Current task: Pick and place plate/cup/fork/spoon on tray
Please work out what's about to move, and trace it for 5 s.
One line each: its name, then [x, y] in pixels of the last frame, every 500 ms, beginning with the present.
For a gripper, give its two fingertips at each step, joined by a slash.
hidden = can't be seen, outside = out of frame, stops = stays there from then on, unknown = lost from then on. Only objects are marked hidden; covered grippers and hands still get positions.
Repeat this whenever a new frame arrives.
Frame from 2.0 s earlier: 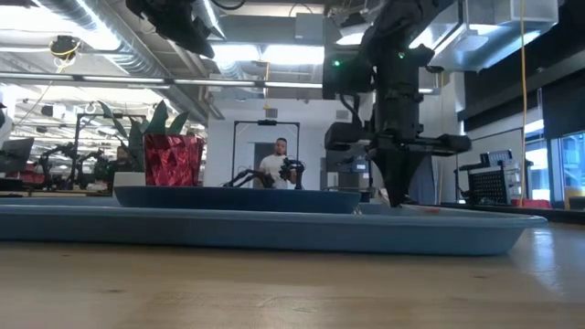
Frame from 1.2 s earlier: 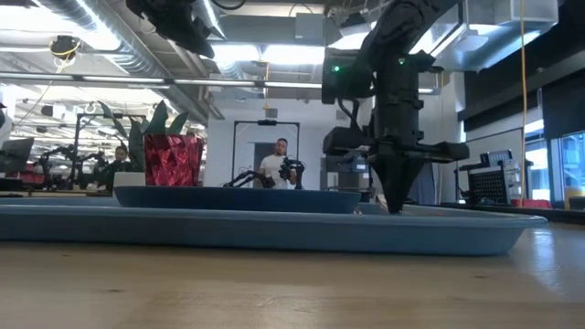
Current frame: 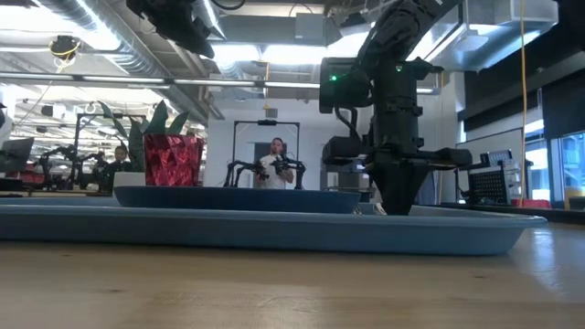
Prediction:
robot's left gripper: [214, 55]/[212, 53] [214, 55]/[212, 53] [210, 50]/[208, 48] [132, 56]/[132, 56] [47, 127]/[47, 127] [53, 127]/[53, 127] [44, 132]/[44, 132] outside [27, 187]/[27, 187] [19, 214]/[19, 214] [13, 234]/[13, 234]
robot's right gripper: [393, 223]/[400, 223] [384, 209]/[390, 209] [365, 137]/[368, 138] [380, 77]/[380, 77] [379, 101]/[379, 101] [391, 133]/[392, 133] [414, 131]/[415, 131] [433, 162]/[433, 162] [435, 194]/[435, 195] [439, 213]/[439, 213] [450, 240]/[451, 240]

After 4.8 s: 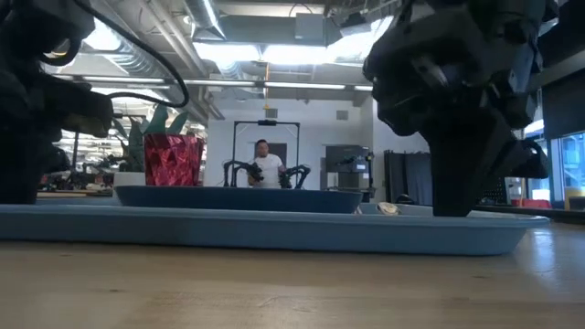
light blue tray: [265, 228] [273, 229] [286, 228] [297, 227] [295, 226] [290, 224] stops
dark blue plate: [239, 200] [248, 200] [272, 201] [290, 201] stops
red faceted cup: [173, 170] [176, 169] [194, 171] [202, 170] stops
spoon with red handle: [390, 213] [397, 213] [409, 212] [417, 212] [414, 211] [408, 210] stops
robot's left gripper: [11, 229]/[11, 229] [28, 232]/[28, 232] [72, 224]/[72, 224] [88, 237]/[88, 237] [116, 216]/[116, 216] [111, 195]/[111, 195] [173, 105]/[173, 105] outside outside outside outside
robot's right gripper: [441, 221]/[441, 221] [457, 245]/[458, 245] [483, 253]/[483, 253] [500, 255]/[501, 255] [462, 217]/[463, 217] [444, 155]/[444, 155] [419, 43]/[419, 44] outside outside [501, 37]/[501, 38] [503, 44]/[503, 44]

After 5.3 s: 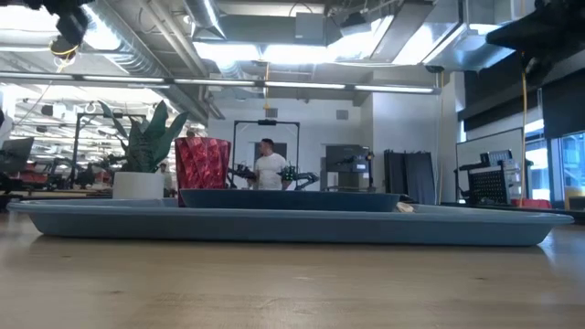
robot's left gripper: outside [136, 18]/[136, 18] [132, 26]/[132, 26] [122, 28]/[122, 28] [127, 66]/[127, 66] stops
robot's right gripper: [489, 37]/[489, 37] [485, 37]/[485, 37] [510, 20]/[510, 20] [519, 44]/[519, 44] [522, 53]/[518, 54] stops

